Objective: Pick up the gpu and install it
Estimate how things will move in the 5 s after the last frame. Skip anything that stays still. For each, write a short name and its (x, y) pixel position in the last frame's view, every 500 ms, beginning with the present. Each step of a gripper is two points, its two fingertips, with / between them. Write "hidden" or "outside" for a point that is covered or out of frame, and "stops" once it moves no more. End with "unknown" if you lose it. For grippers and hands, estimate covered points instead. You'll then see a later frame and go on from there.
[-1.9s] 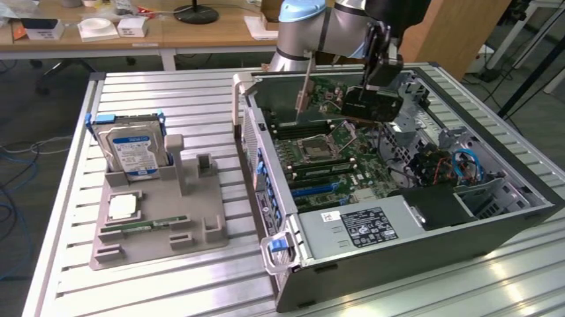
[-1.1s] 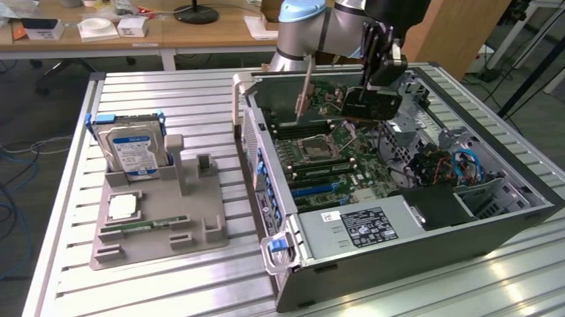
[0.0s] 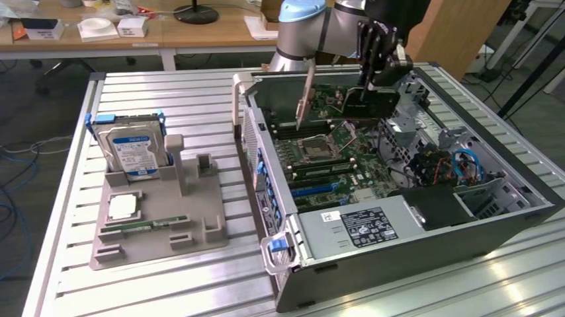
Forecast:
green graphics card: (347, 100) (346, 101) (346, 103) (346, 104) (345, 105) (345, 107) (344, 108) (344, 110) stops
gripper: (362, 94)/(366, 100) (361, 94)/(366, 100) (361, 94)/(366, 100) (361, 94)/(365, 101) (360, 97)/(364, 103) (359, 98)/(364, 104) (359, 99)/(364, 106) (358, 101)/(363, 107) stops

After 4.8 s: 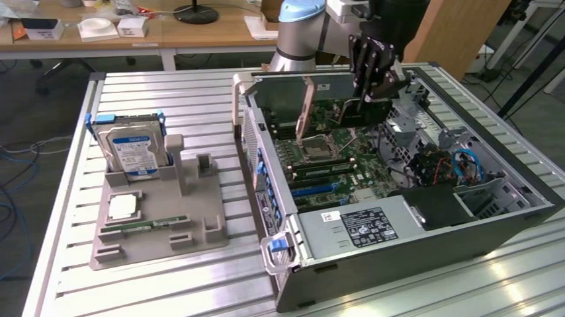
green graphics card: (343, 113) (343, 115) (342, 116) (342, 118) (342, 119) (341, 120) (340, 121) (340, 123) stops
gripper: (357, 104)/(362, 111) (357, 106)/(361, 112) (356, 107)/(361, 113) (356, 108)/(360, 114) (355, 110)/(360, 116) (355, 111)/(359, 117) (354, 112)/(359, 118) (354, 113)/(358, 119) stops

